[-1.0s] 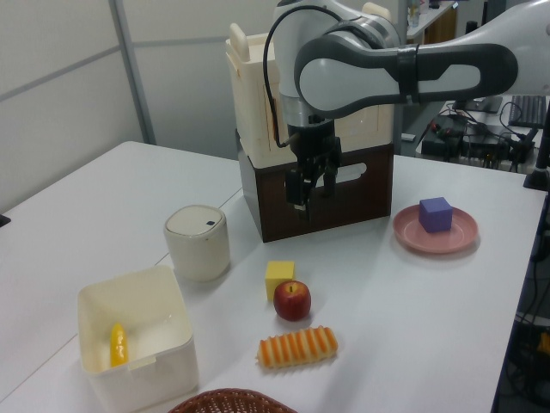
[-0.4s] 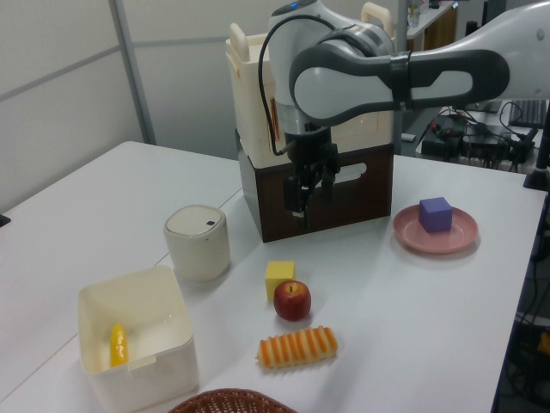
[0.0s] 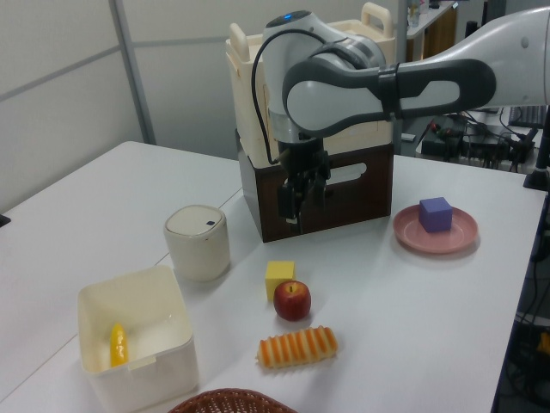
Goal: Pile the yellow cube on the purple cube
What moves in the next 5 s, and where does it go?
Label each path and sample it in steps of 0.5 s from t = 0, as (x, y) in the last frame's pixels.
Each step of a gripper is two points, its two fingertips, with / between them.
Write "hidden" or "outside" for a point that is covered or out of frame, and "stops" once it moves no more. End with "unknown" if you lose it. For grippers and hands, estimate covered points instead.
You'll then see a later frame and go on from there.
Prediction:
yellow cube: (280, 281) (280, 281) (280, 281) (280, 281) (280, 281) (279, 279) (280, 279) (283, 277) (309, 250) (370, 196) (423, 171)
gripper: (319, 206)/(297, 231) (304, 219)/(289, 245) (297, 237)/(286, 263) (287, 262)/(276, 288) (281, 265)/(271, 291) (283, 253)/(272, 278) (284, 259)/(272, 285) (284, 273)/(275, 293) (309, 245)/(303, 260) (371, 190)/(368, 203) (419, 169)/(419, 181)

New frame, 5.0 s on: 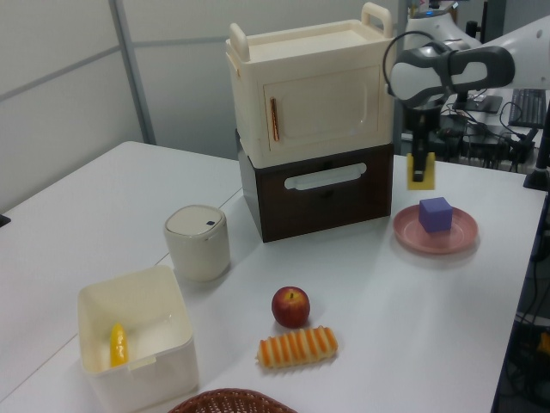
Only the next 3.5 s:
yellow cube: (421, 171) (444, 173) (439, 182) (437, 191) stops
gripper: (418, 169)/(417, 181) (441, 171)/(442, 182) (437, 179)/(437, 191) (436, 173)/(436, 192) (431, 169)/(431, 188) (414, 158)/(411, 177) (358, 175)/(341, 194) (330, 191)/(307, 213)

